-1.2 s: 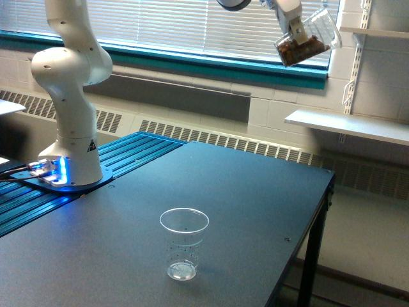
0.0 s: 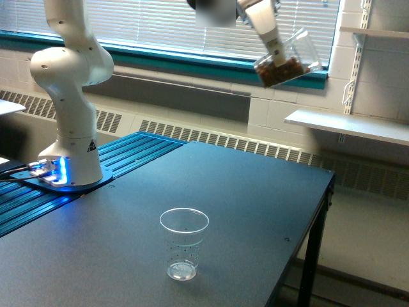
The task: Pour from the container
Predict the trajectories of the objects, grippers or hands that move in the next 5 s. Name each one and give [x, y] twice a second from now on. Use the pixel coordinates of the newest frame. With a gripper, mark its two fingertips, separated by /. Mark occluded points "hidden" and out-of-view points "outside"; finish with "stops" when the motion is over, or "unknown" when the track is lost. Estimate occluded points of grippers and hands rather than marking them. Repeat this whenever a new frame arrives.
clear plastic container: [288, 59] [257, 81] [229, 101] [202, 121] [176, 141] [160, 157] [151, 171] [150, 179] [154, 182] [157, 184] [159, 185]
brown almonds: [280, 72] [248, 94] [219, 113] [192, 132] [165, 151] [150, 166] [143, 178] [143, 184] [148, 187] [155, 196] [160, 205]
gripper: [284, 71]/[284, 72] [255, 92]/[256, 93] [222, 113]/[224, 113] [188, 131]/[190, 131] [166, 151]/[169, 151] [153, 167]/[156, 167] [145, 178]/[148, 177] [144, 183]/[146, 183] [148, 185]/[150, 185] [152, 188]/[154, 187] [153, 188]/[156, 188]

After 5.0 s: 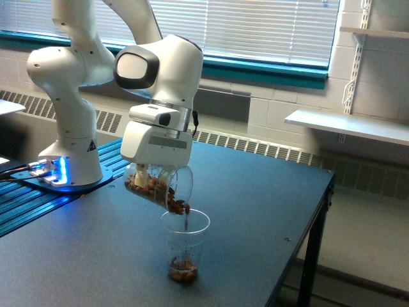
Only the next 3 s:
brown almonds: [160, 205] [164, 213] [166, 219] [169, 227] [173, 235] [177, 244] [180, 252]

